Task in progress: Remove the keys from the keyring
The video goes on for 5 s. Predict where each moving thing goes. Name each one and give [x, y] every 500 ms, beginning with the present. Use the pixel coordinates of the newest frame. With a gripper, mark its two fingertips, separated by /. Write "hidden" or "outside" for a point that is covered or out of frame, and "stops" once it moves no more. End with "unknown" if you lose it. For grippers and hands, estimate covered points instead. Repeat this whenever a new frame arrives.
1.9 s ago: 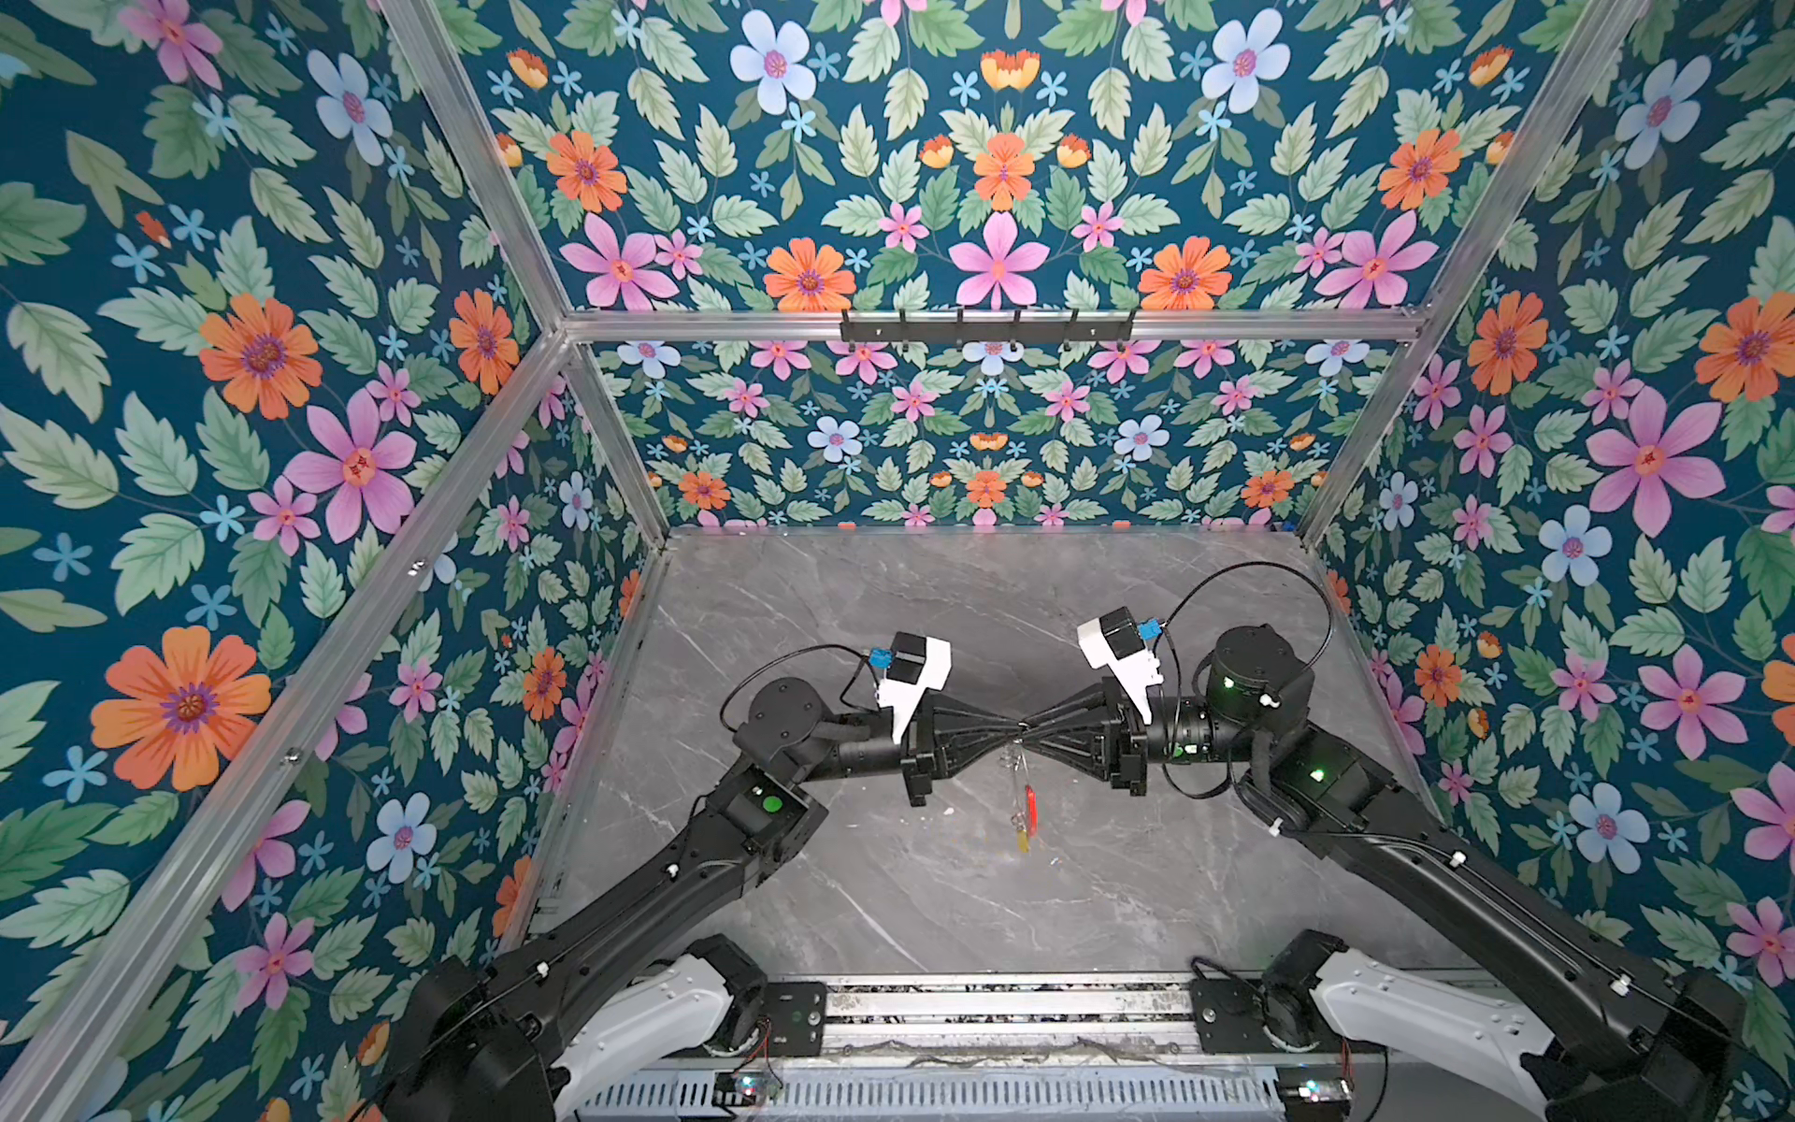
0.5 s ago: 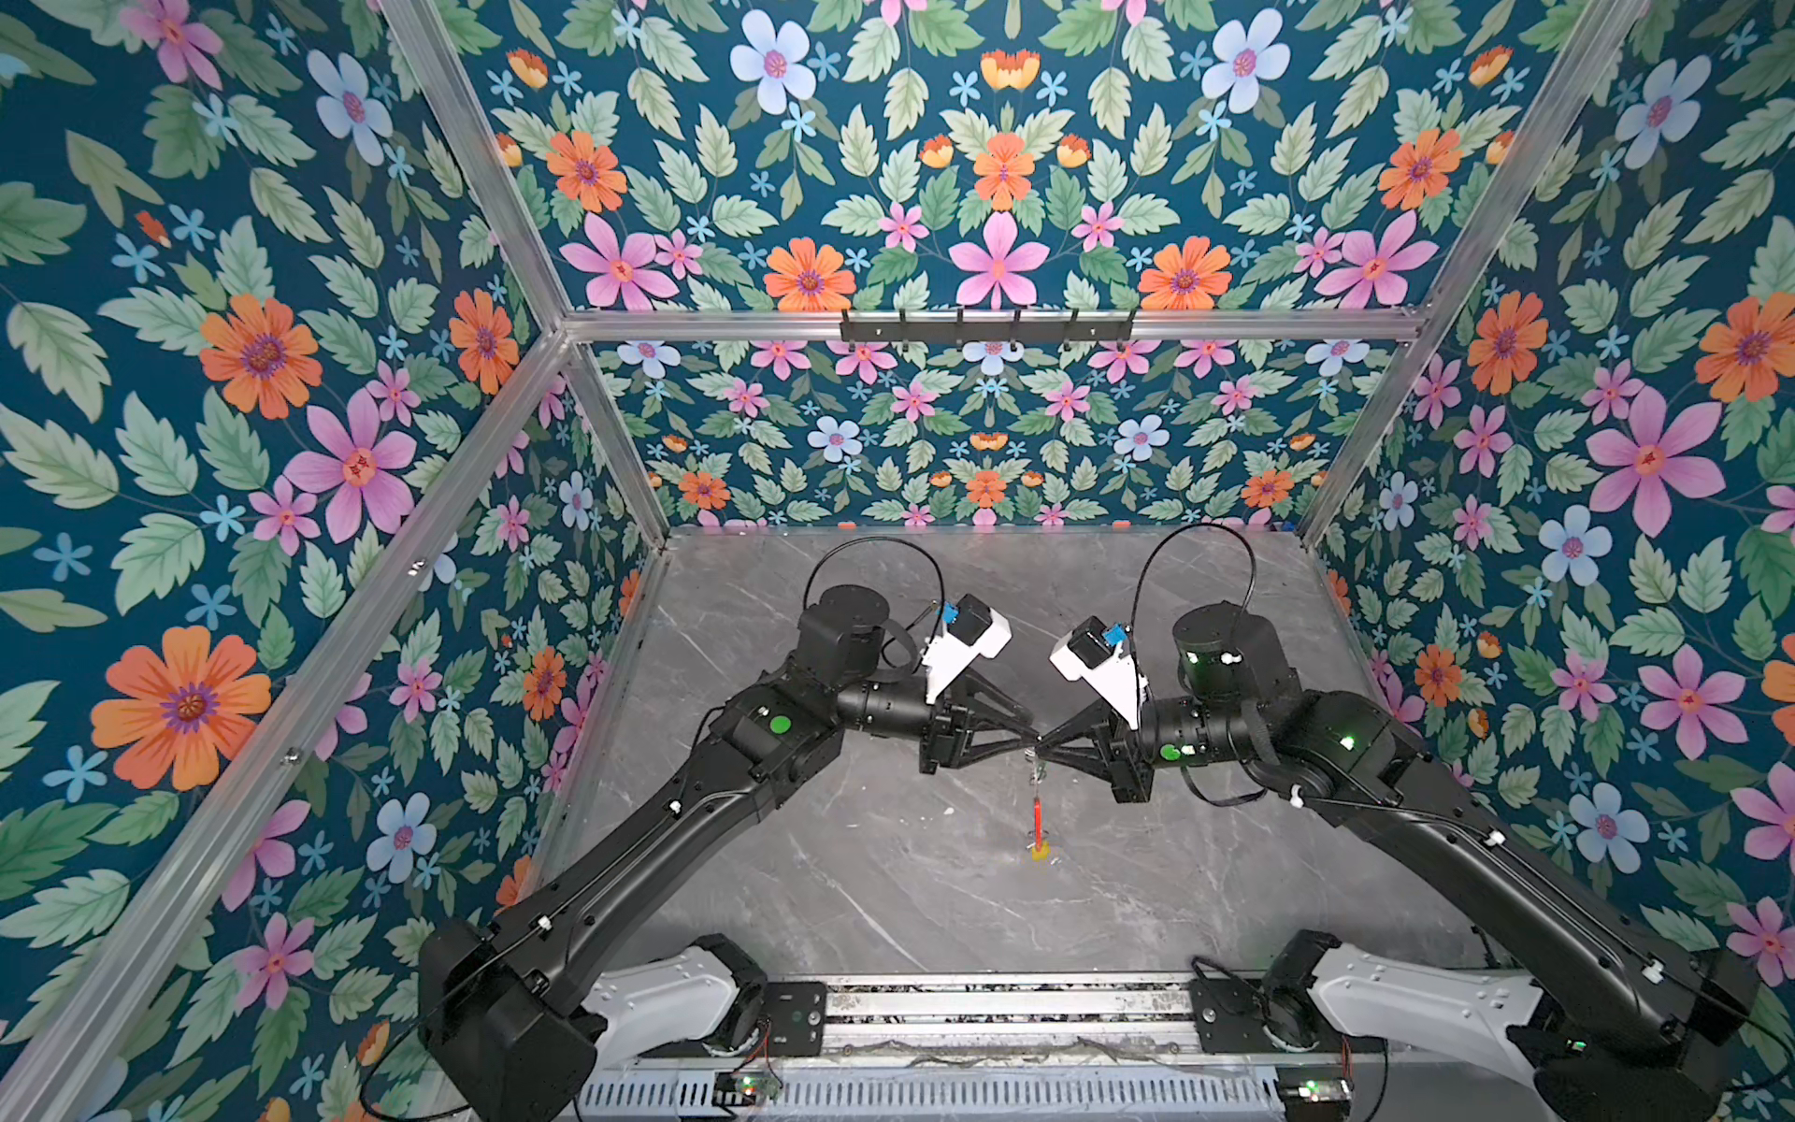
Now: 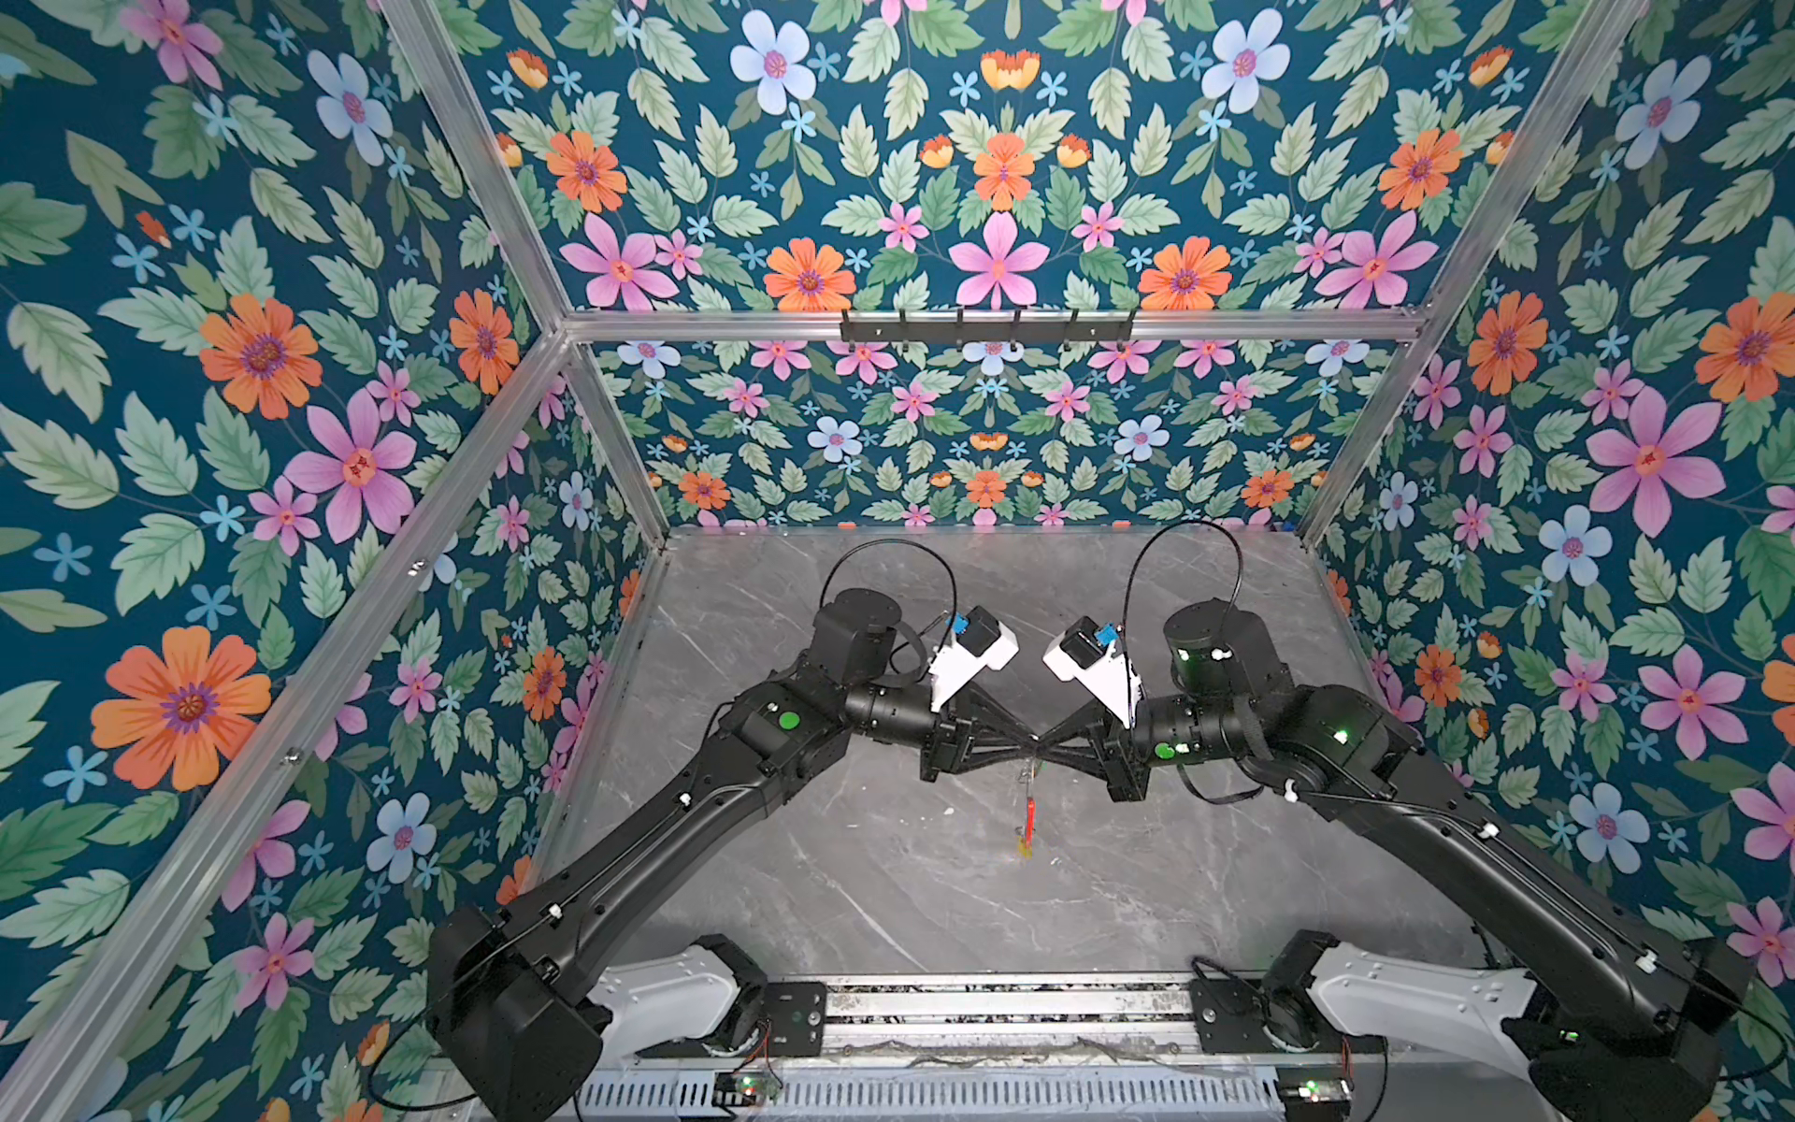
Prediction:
large metal keyring with red grip: [1029, 802] [1031, 806] [1024, 804] [1020, 806] [1025, 809] [1020, 801] [1005, 790] [995, 784] [999, 785] [1010, 788] [1021, 791]
yellow-capped key: [1024, 847] [1027, 845] [1007, 846] [1010, 861] [1021, 856] [1010, 845] [987, 839] [968, 834] [976, 835] [998, 838] [1021, 841]
robot's right gripper: [1036, 749]/[1036, 749] [1033, 754]/[1033, 753] [1047, 760]/[1058, 731] [1041, 773]/[1051, 736] [1030, 775]/[1035, 750] [1029, 765]/[1030, 762] [1018, 763]/[1019, 761] [1006, 760]/[1006, 758] [1003, 761]/[1003, 759] [1042, 769]/[1049, 735] [1030, 727]/[1033, 704]

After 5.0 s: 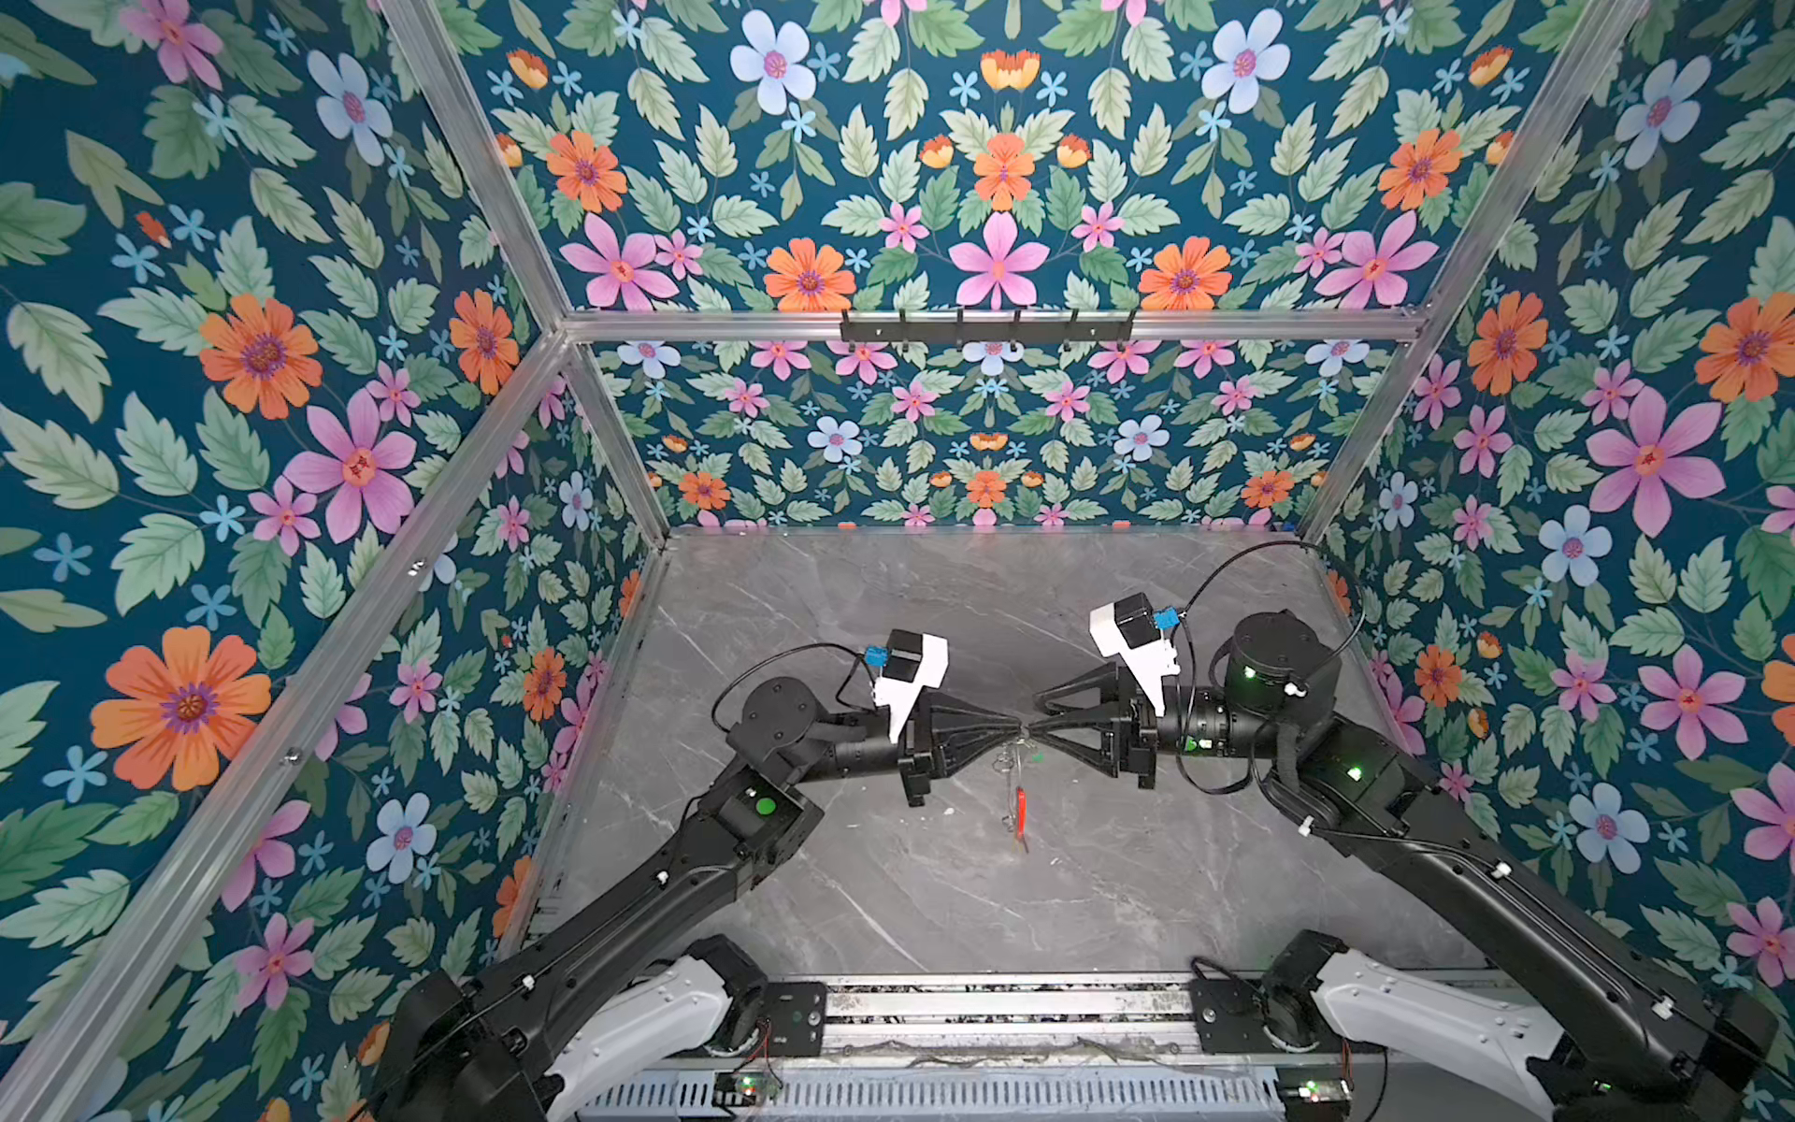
robot's left gripper: [1019, 726]/[1019, 726] [1017, 722]/[1017, 722] [1020, 709]/[1023, 727] [1027, 712]/[1033, 734] [1036, 750]/[1037, 767] [1042, 756]/[1042, 765] [1041, 760]/[1041, 760] [1036, 743]/[1036, 743] stops
robot's right gripper: [1030, 727]/[1033, 704] [1023, 735]/[1023, 726] [1028, 732]/[1029, 731] [1050, 754]/[1050, 754] [1045, 761]/[1045, 760] [1042, 762]/[1042, 761] [1041, 763]/[1042, 762] [1060, 760]/[1071, 729] [1039, 764]/[1047, 736] [1033, 753]/[1034, 750] [1025, 762]/[1025, 760]

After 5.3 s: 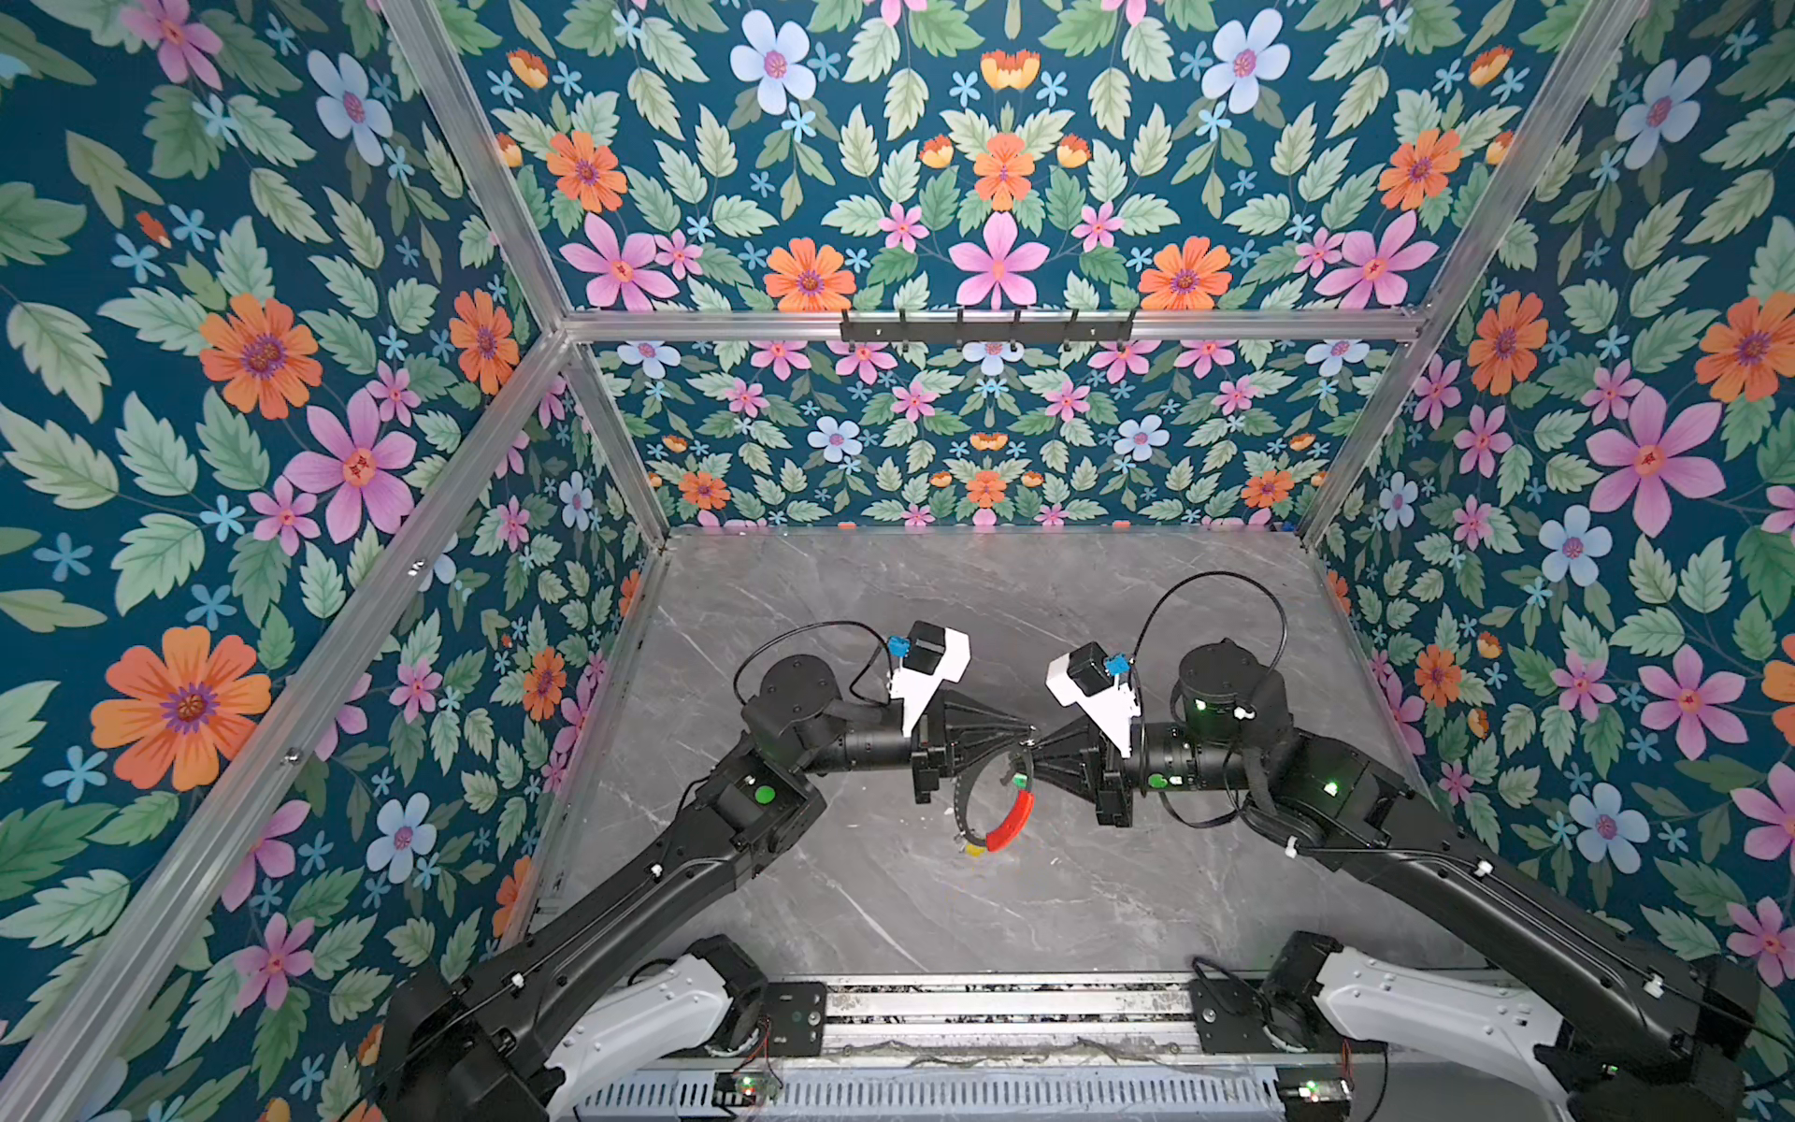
large metal keyring with red grip: [993, 797] [974, 790] [1000, 791] [1022, 794] [1019, 797] [1010, 801] [1022, 799] [1037, 805] stops
yellow-capped key: [973, 850] [940, 845] [969, 844] [1015, 834] [1014, 840] [991, 857] [1012, 850] [1035, 854] stops
robot's left gripper: [1029, 728]/[1029, 728] [1026, 721]/[1026, 721] [1021, 727]/[1021, 727] [1023, 736]/[1023, 736] [1022, 743]/[1022, 743] [1021, 740]/[1021, 740] [1023, 724]/[1025, 741] [1033, 738]/[1035, 759] [1038, 754]/[1039, 770] stops
robot's right gripper: [1014, 764]/[1015, 763] [998, 756]/[998, 754] [1009, 773]/[1012, 755] [1047, 766]/[1054, 737] [1028, 749]/[1029, 729] [1023, 746]/[1023, 744] [1034, 746]/[1034, 745] [1053, 761]/[1054, 760] stops

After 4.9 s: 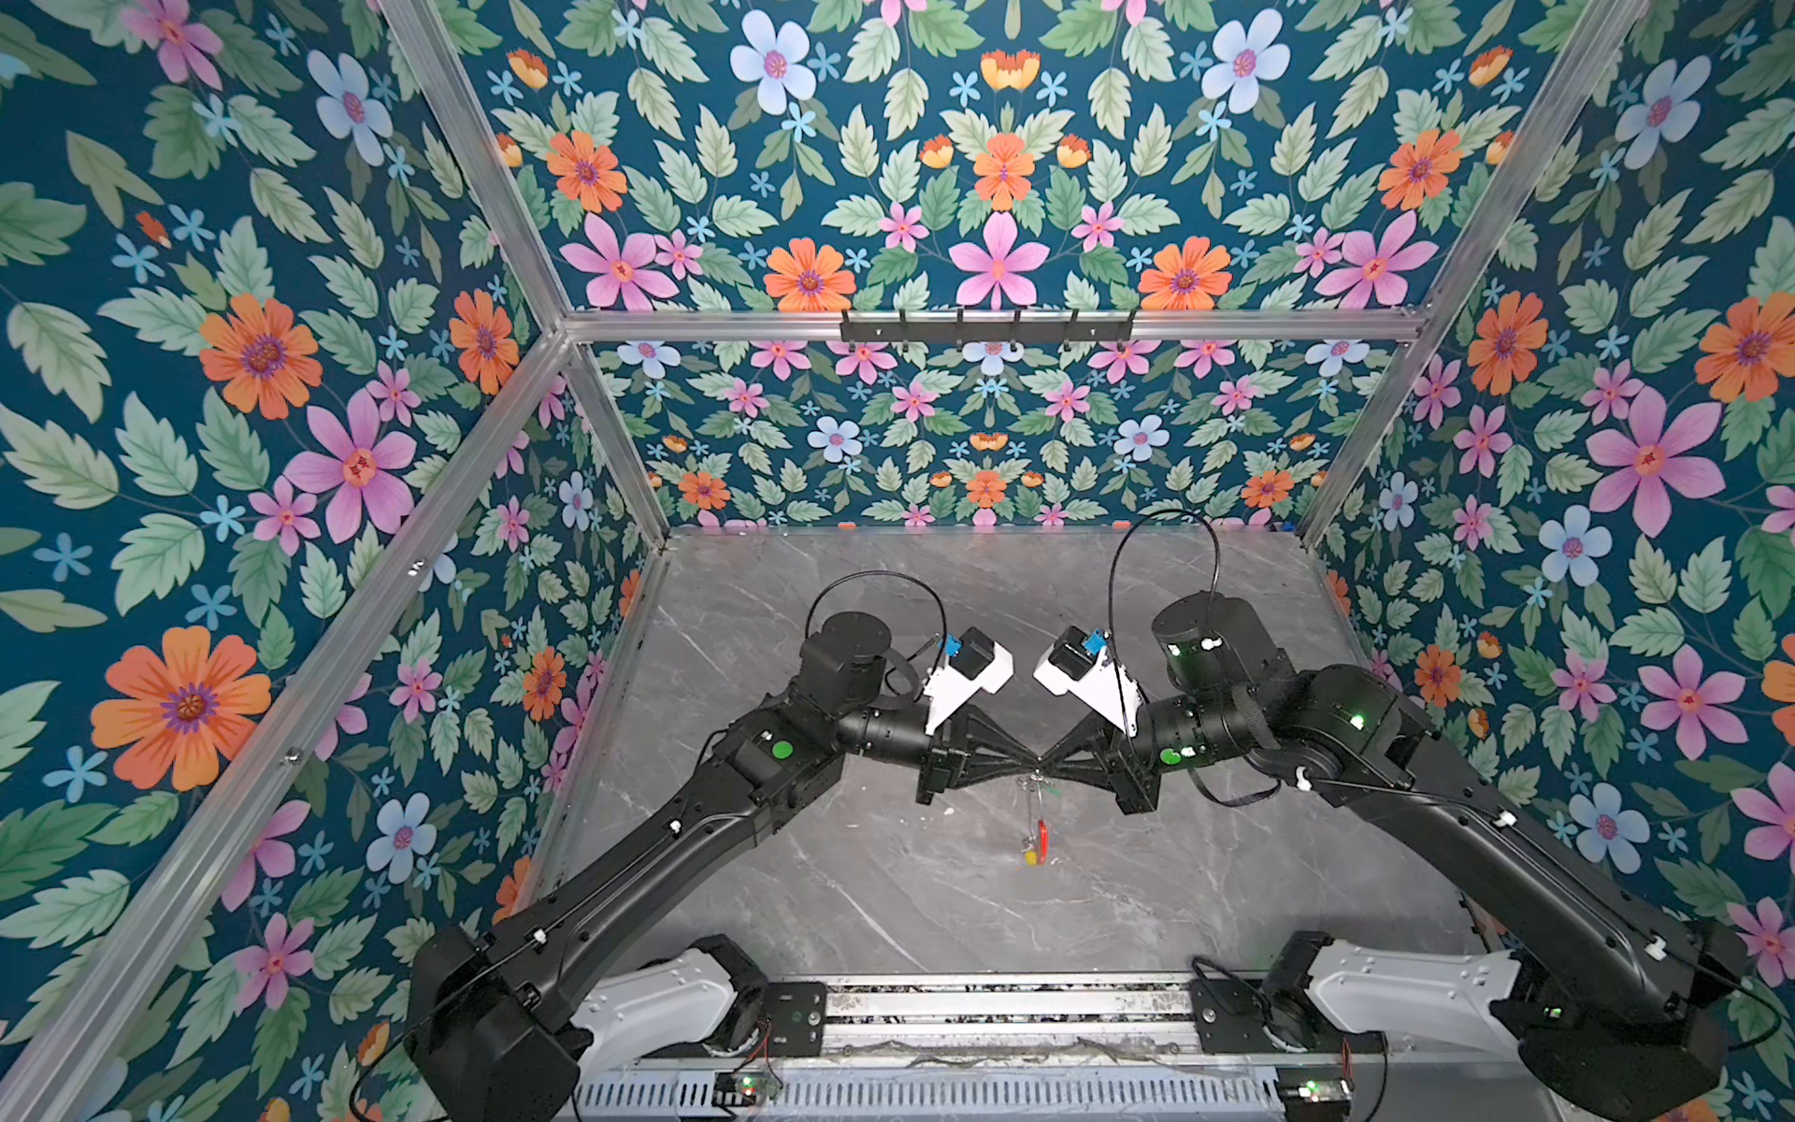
large metal keyring with red grip: [1035, 816] [1027, 808] [1027, 794] [1028, 793] [1006, 789] [991, 796] [985, 792] [995, 784] [991, 770] stops
green-capped key: [1038, 785] [1030, 775] [1027, 763] [1029, 766] [1023, 771] [1012, 766] [1006, 767] [1023, 761] [1056, 748] [1073, 769] [1067, 790]
yellow-capped key: [1029, 856] [1013, 859] [1015, 841] [1024, 838] [988, 837] [954, 883] [943, 870] [961, 856] [968, 830] [990, 800] [970, 828]
robot's left gripper: [1039, 766]/[1039, 766] [1025, 751]/[1025, 751] [1026, 737]/[1026, 737] [1023, 734]/[1023, 734] [1017, 725]/[1017, 725] [1016, 719]/[1016, 719] [1014, 714]/[1014, 714] [1004, 720]/[1004, 720] [988, 714]/[988, 714] stops
robot's right gripper: [1042, 768]/[1042, 767] [1052, 774]/[1064, 742] [1028, 761]/[1036, 736] [1027, 751]/[1028, 749] [1018, 755]/[1018, 754] [1001, 750]/[1001, 749] [988, 751]/[989, 749] [1010, 755]/[1010, 754] [1059, 723]/[1060, 722] [1069, 763]/[1070, 763] [1061, 777]/[1066, 778]

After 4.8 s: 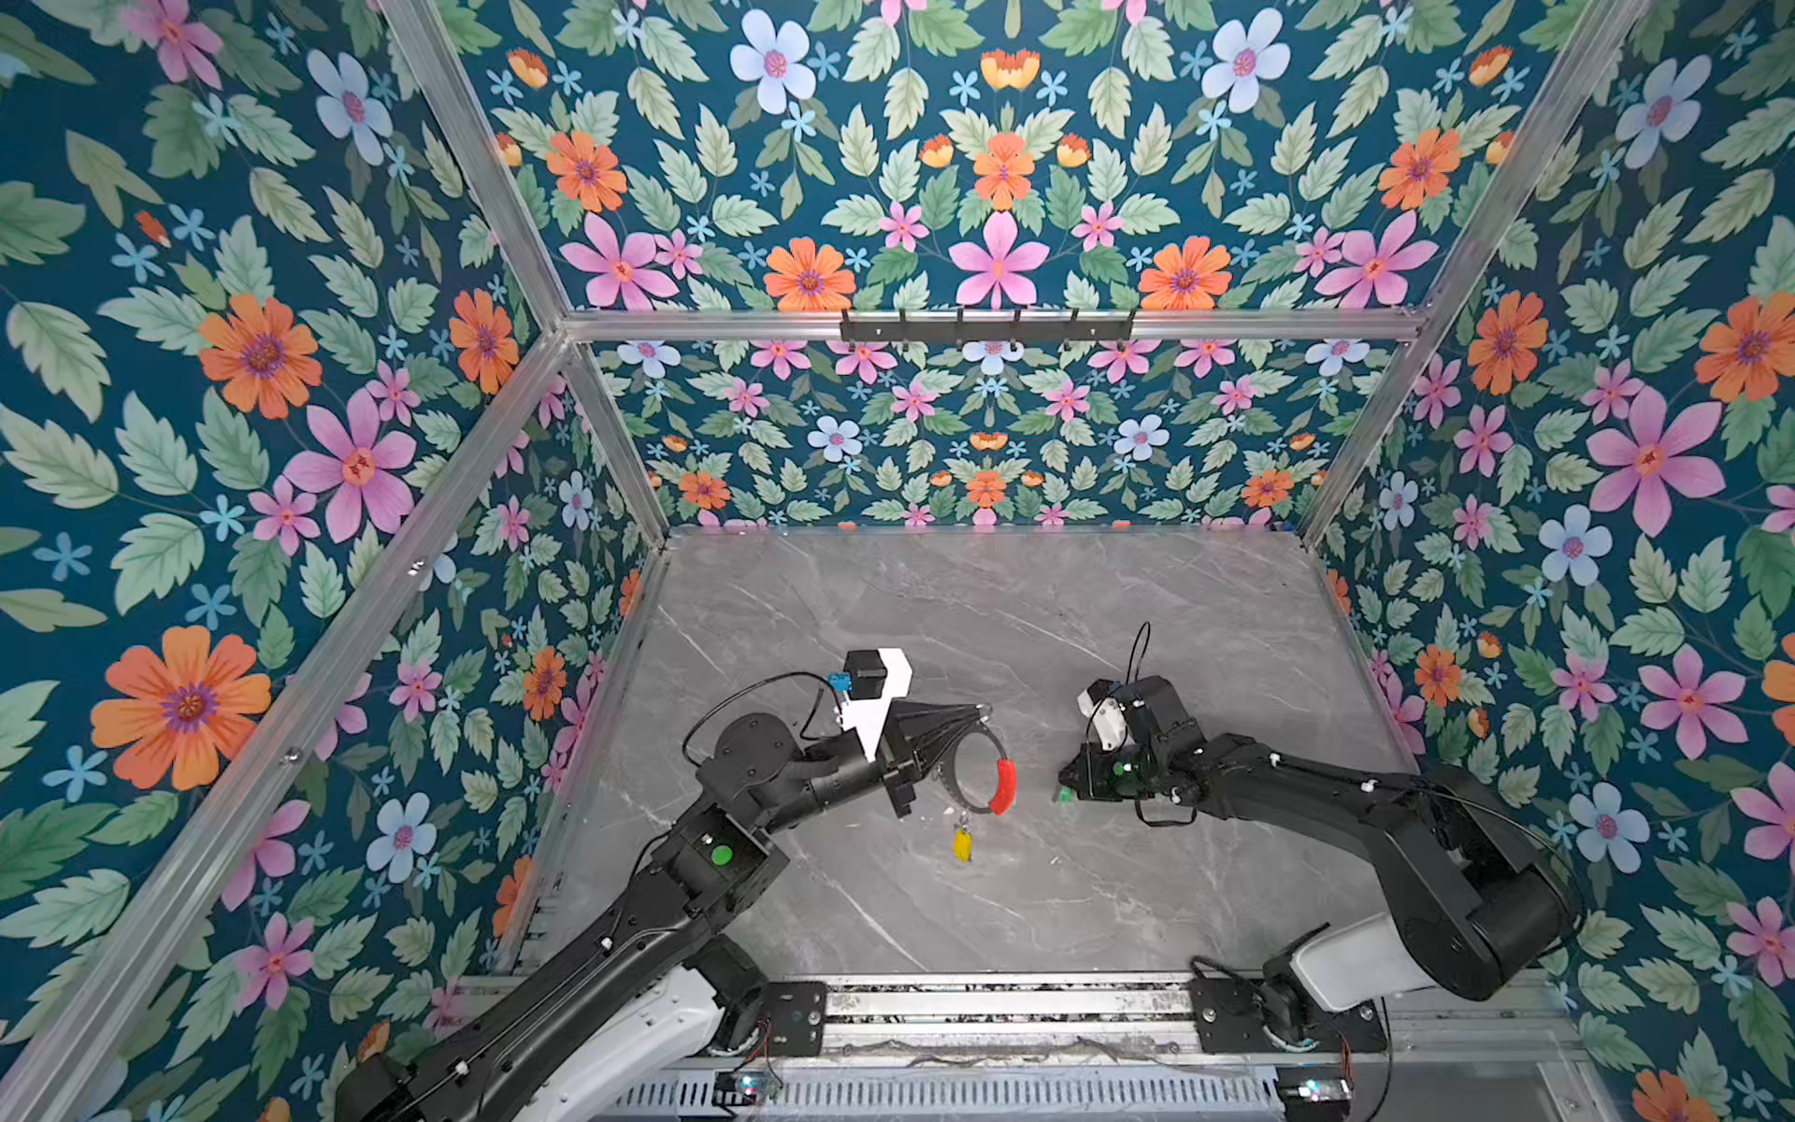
large metal keyring with red grip: [979, 771] [991, 760] [997, 753] [988, 755] [995, 747] [998, 747] [1019, 743] [1019, 751] [1015, 743] [1006, 704] [972, 640]
yellow-capped key: [962, 841] [982, 807] [992, 791] [976, 818] [993, 786] [993, 797] [1014, 798] [1013, 815] [1014, 810] [1005, 797] [985, 739]
robot's left gripper: [979, 713]/[979, 713] [977, 715]/[977, 715] [977, 714]/[977, 714] [983, 705]/[983, 705] [986, 704]/[986, 704] [972, 689]/[987, 712] [965, 695]/[984, 721] [987, 718]/[995, 739] [994, 730]/[994, 731] [987, 686]/[988, 687] [949, 628]/[950, 628]
robot's right gripper: [1063, 779]/[1064, 780] [1064, 772]/[1085, 775] [1082, 722]/[1106, 724] [1043, 715]/[1058, 693] [991, 747]/[1004, 724] [1005, 736]/[1006, 734] [1033, 730]/[1034, 728] [1029, 736]/[1029, 734] [1023, 726]/[1024, 724] [1042, 709]/[1052, 689] [1032, 728]/[1047, 709]

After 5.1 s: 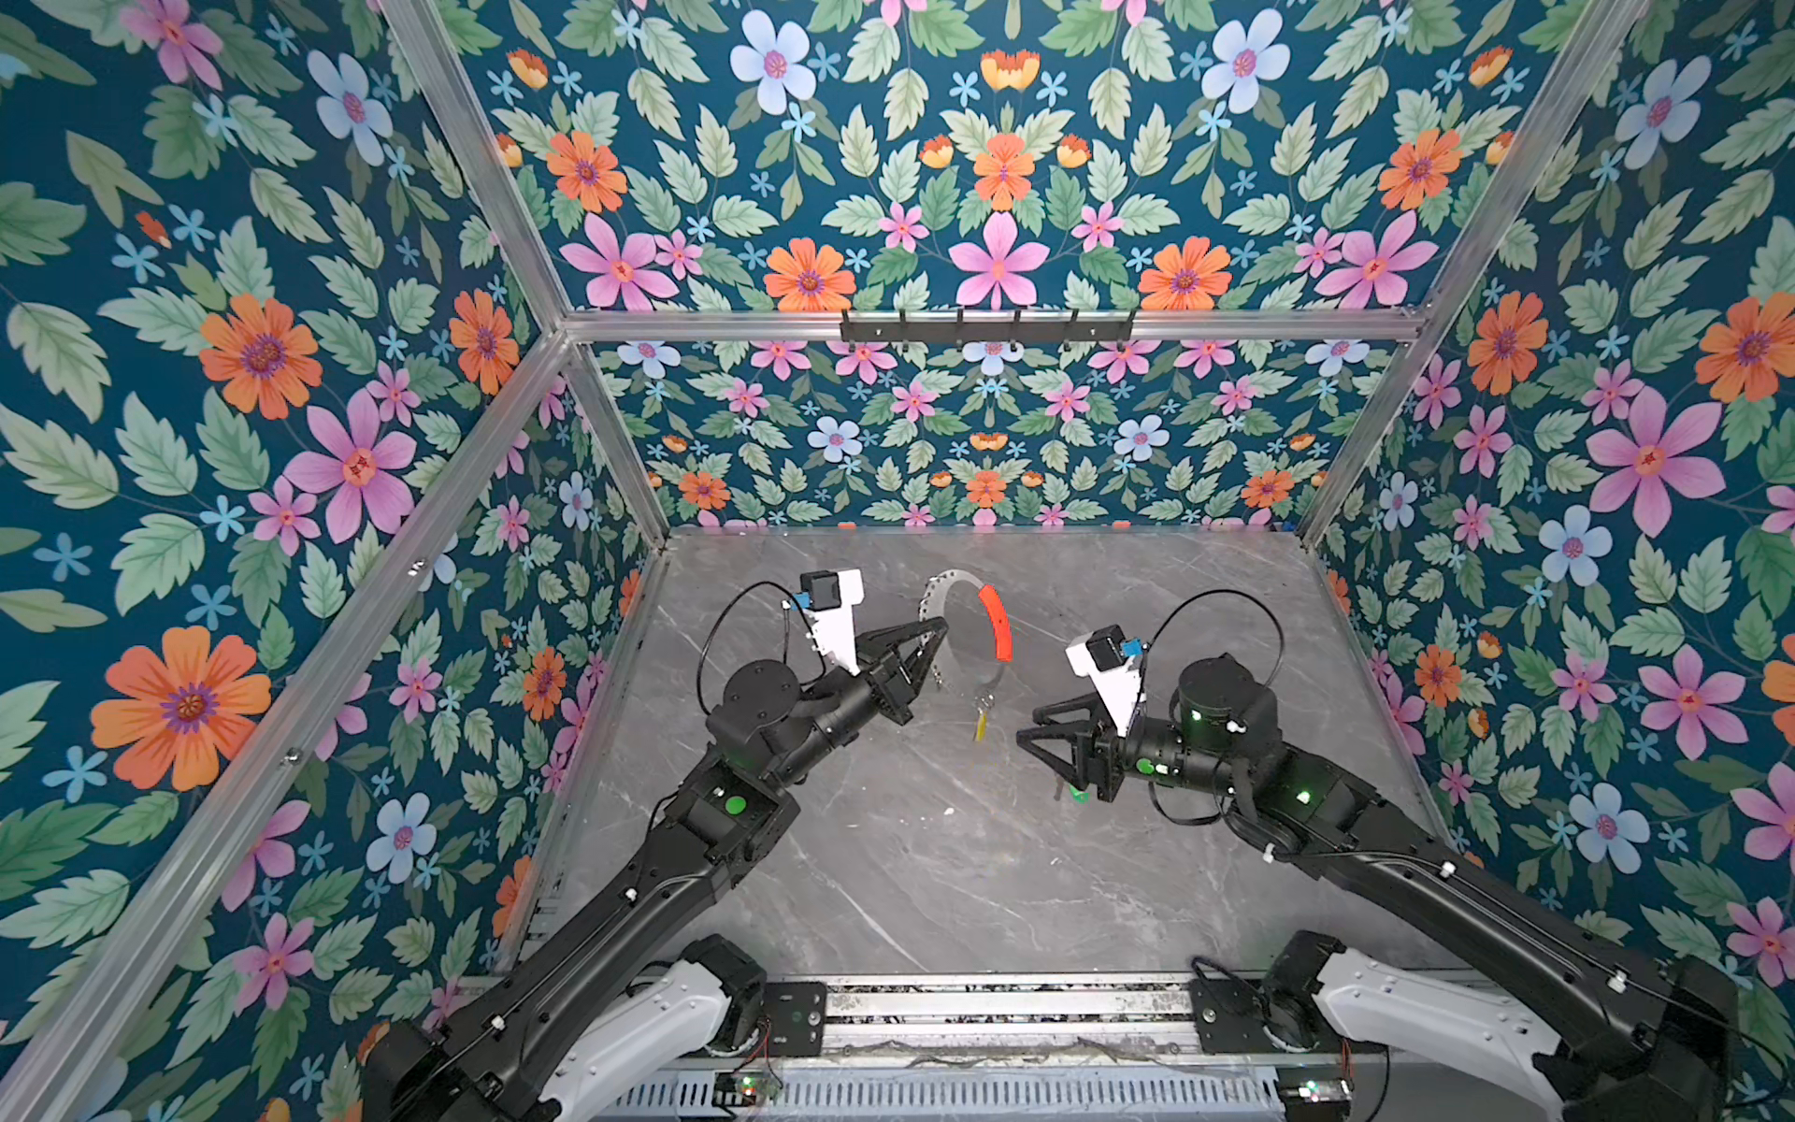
large metal keyring with red grip: [965, 628] [962, 628] [956, 631] [954, 631] [955, 637] [958, 653] [984, 677] [1012, 714] [1032, 753] [1036, 774] [1010, 761]
yellow-capped key: [982, 726] [979, 724] [982, 726] [967, 729] [979, 724] [993, 708] [1017, 695] [1022, 726] [1025, 743] stops
robot's left gripper: [944, 623]/[946, 624] [939, 623]/[941, 623] [938, 625]/[939, 625] [936, 625]/[937, 626] [934, 625]/[936, 625] [927, 632]/[944, 634] [908, 670]/[931, 673] [957, 669]/[975, 685] [1010, 704]/[1014, 720] [1017, 716]/[1018, 720] [1019, 716]/[1019, 716]
robot's right gripper: [1019, 736]/[1034, 717] [990, 717]/[1008, 696] [981, 703]/[990, 692] [983, 701]/[984, 700] [993, 702]/[994, 701] [1006, 687]/[1007, 687] [1037, 662]/[1038, 661] [1034, 693]/[1035, 692] [1025, 722]/[1026, 721] stops

